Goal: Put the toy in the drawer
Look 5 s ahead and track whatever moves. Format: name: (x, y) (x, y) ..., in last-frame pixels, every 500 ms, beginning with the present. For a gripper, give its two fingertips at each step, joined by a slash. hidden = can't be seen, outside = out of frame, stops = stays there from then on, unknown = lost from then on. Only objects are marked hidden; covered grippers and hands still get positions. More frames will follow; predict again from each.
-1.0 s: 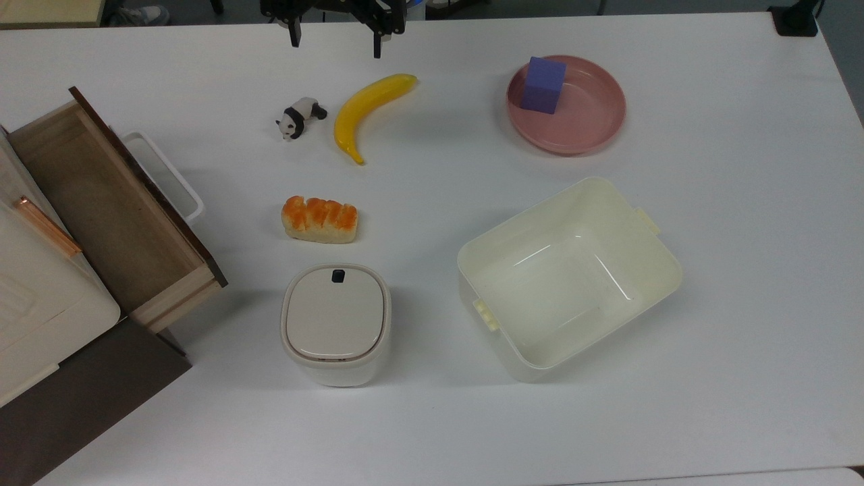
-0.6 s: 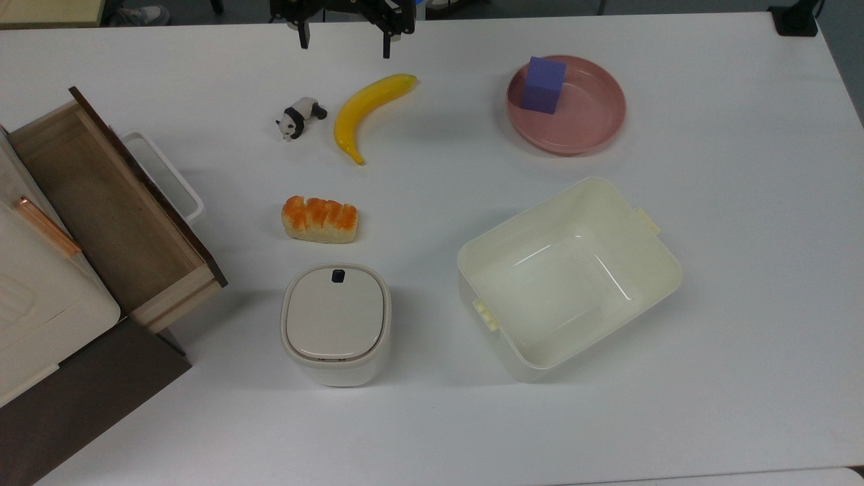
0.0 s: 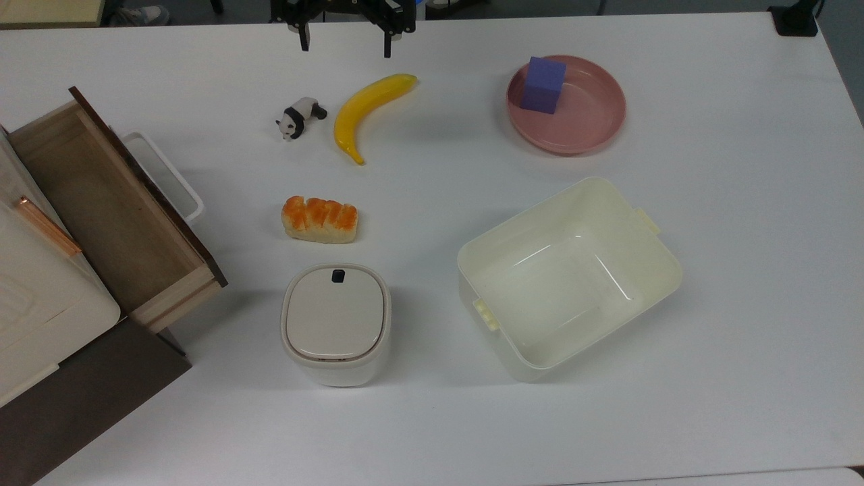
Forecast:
panda toy: (301, 117) (301, 117) (301, 117) (301, 117) (299, 117) (291, 117) (271, 109) (199, 109) (115, 141) (85, 193) (76, 208)
gripper: (309, 45)/(383, 51) (320, 66)/(391, 69) (306, 83)/(370, 88) (249, 77)/(303, 91) (254, 98)/(294, 116) (265, 118)/(290, 129) (263, 115)/(279, 122) (187, 110)/(210, 115) (75, 146)/(104, 149) (29, 156)/(113, 159) (188, 164)/(265, 171)

